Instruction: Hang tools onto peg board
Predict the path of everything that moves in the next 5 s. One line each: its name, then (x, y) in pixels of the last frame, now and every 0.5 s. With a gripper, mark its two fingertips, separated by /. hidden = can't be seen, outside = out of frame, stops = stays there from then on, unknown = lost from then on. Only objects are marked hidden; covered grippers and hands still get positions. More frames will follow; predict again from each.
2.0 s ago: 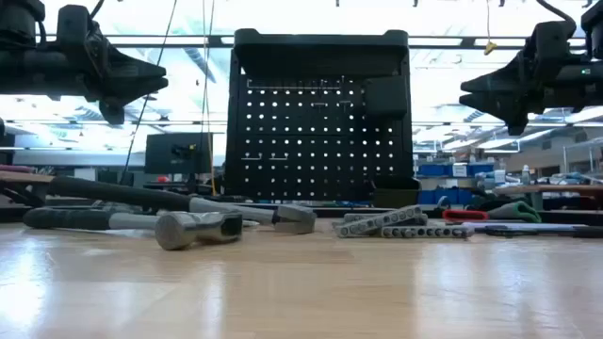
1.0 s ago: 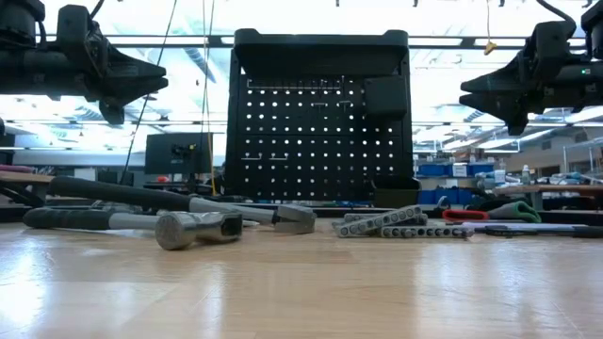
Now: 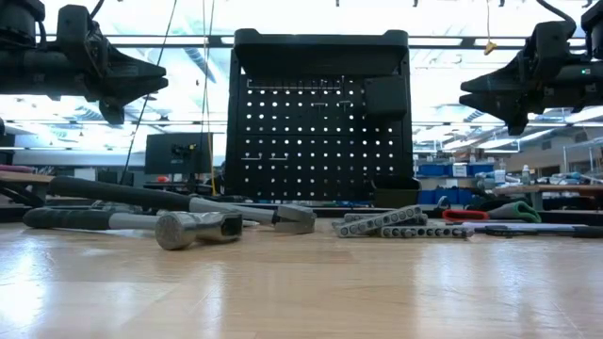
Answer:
robot's left gripper: (168, 83)/(166, 74) (168, 83)/(166, 74) (168, 83)/(166, 74) (168, 83)/(166, 74) (168, 83)/(166, 74) (165, 56)/(164, 49) (158, 35)/(157, 27) (169, 67)/(171, 60) (207, 91)/(209, 87) (229, 139)/(229, 133) (232, 200)/(229, 197)
robot's right gripper: (461, 89)/(459, 101) (461, 89)/(459, 101) (460, 89)/(459, 101) (461, 89)/(459, 101) (461, 89)/(459, 101) (461, 83)/(459, 94) (465, 58)/(460, 76) (449, 74)/(446, 90) (409, 99)/(411, 112) (391, 106)/(393, 119) (400, 94)/(401, 107)

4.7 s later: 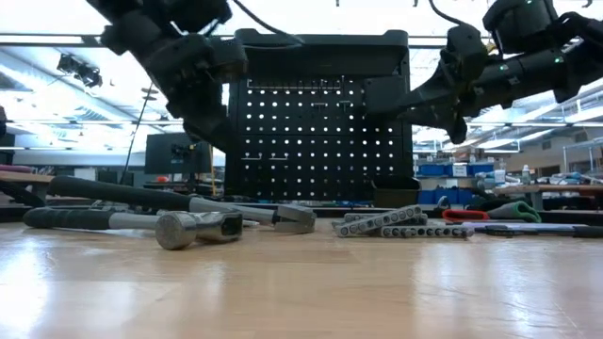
claw hammer with black grip: (184, 202) (176, 204) (184, 207) (203, 176) (233, 140) (259, 121) (278, 113) (296, 108) (297, 106) (307, 110) (317, 107)
robot's left gripper: (240, 159)/(238, 152) (205, 217)/(196, 219) (190, 230)/(185, 232) (216, 191)/(212, 193) (247, 145)/(246, 148) (277, 123)/(279, 128) (287, 101)/(291, 106) (306, 108)/(308, 112) (301, 110)/(304, 114) (308, 103)/(313, 106) (321, 101)/(328, 104)
robot's right gripper: (396, 105)/(398, 118) (398, 102)/(400, 114) (397, 108)/(399, 120) (399, 105)/(400, 118) (407, 110)/(410, 122) (392, 108)/(394, 124) (385, 130)/(392, 142) (355, 92)/(359, 106) (350, 86)/(353, 100) (352, 97)/(358, 106) (366, 99)/(373, 105)

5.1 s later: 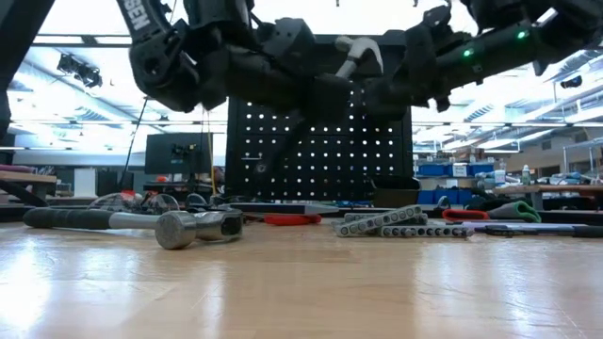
claw hammer with black grip: (318, 105) (328, 109) (337, 112) (344, 116) (342, 123) (339, 133) (338, 139) stops
robot's left gripper: (323, 98)/(330, 100) (332, 89)/(340, 89) (338, 99)/(346, 97) (336, 105)/(343, 102) (335, 116)/(342, 114) (333, 126)/(340, 125) (333, 132)/(342, 130) (334, 141)/(356, 137) (360, 162)/(381, 160) (314, 179)/(319, 185) (170, 181)/(146, 175)
robot's right gripper: (373, 94)/(379, 100) (389, 101)/(396, 105) (399, 96)/(406, 100) (400, 98)/(407, 101) (400, 96)/(407, 100) (399, 96)/(407, 100) (399, 96)/(406, 99) (399, 96)/(406, 100) (406, 107)/(412, 109) stops

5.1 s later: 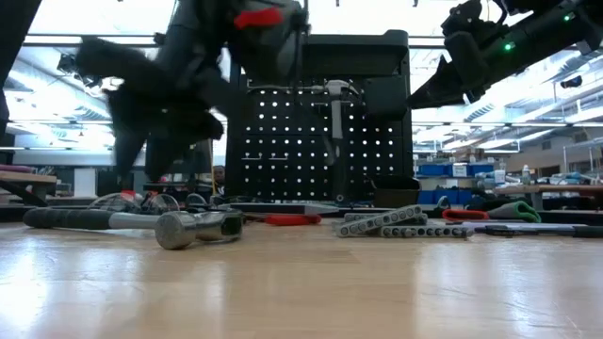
claw hammer with black grip: (135, 224) (135, 224) (149, 223) (192, 159) (242, 151) (278, 203) (281, 208) stops
gray utility knife: (283, 208) (283, 208) (283, 208) (283, 208) (277, 205) (265, 202) (261, 205) (261, 205) (241, 210) (219, 215) (216, 218)
black C-clamp: (213, 217) (213, 217) (213, 217) (213, 217) (213, 217) (213, 217) (213, 217) (213, 217) (184, 217) (126, 216) (83, 216)
clear safety glasses: (131, 206) (131, 206) (131, 206) (131, 206) (131, 206) (131, 206) (131, 206) (131, 206) (122, 207) (101, 207) (82, 206)
robot's left gripper: (145, 181)/(115, 174) (139, 226)/(99, 228) (151, 230)/(142, 233) (218, 138)/(217, 142) (254, 98)/(256, 102) (298, 104)/(298, 104) (299, 136)/(303, 137) (270, 182)/(282, 182) (230, 199)/(249, 204) (199, 199)/(214, 205) (209, 196)/(236, 201)
robot's right gripper: (407, 104)/(411, 107) (408, 107)/(412, 109) (408, 106)/(412, 109) (417, 102)/(423, 103) (419, 97)/(426, 98) (422, 98)/(429, 98) (420, 100)/(426, 101) (422, 105)/(427, 107) stops

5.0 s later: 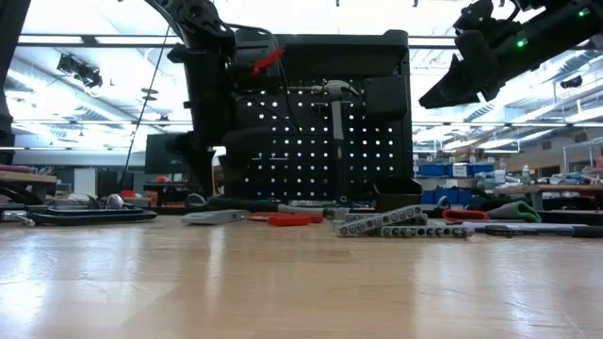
gray utility knife: (216, 218) (212, 218) (160, 213) (227, 125) (294, 38) (280, 29) (266, 21) hidden hidden hidden hidden
red-handled scissors: (285, 218) (285, 218) (292, 218) (298, 219) (304, 219) stops
robot's left gripper: (209, 196)/(236, 201) (201, 228)/(218, 235) (181, 213)/(185, 215) (247, 119)/(253, 119) (287, 44)/(295, 41) outside (264, 9)/(274, 7) (264, 21)/(277, 18) (263, 19)/(281, 17) (270, 13)/(276, 9) (193, 81)/(198, 82)

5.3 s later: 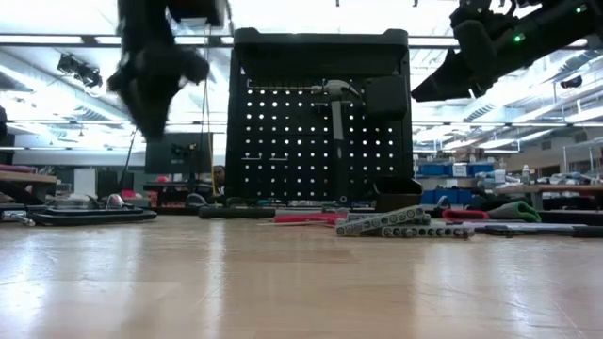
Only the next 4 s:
black C-clamp: (83, 216) (83, 216) (96, 215) (163, 214) (229, 213) (246, 214) (251, 216) (263, 198) (280, 166)
robot's left gripper: (145, 145)/(156, 144) (119, 191)/(133, 196) (107, 229)/(125, 230) (135, 218)/(140, 218) (223, 135)/(223, 135) (233, 166)/(240, 165) (229, 234)/(240, 235) (234, 228)/(235, 228) (276, 155)/(276, 155)
robot's right gripper: (412, 95)/(416, 99) (409, 89)/(412, 92) (408, 90)/(411, 92) (408, 90)/(411, 92) (408, 90)/(411, 93) (406, 84)/(409, 87) (407, 88)/(410, 91) (407, 89)/(410, 92) (410, 95)/(413, 98)

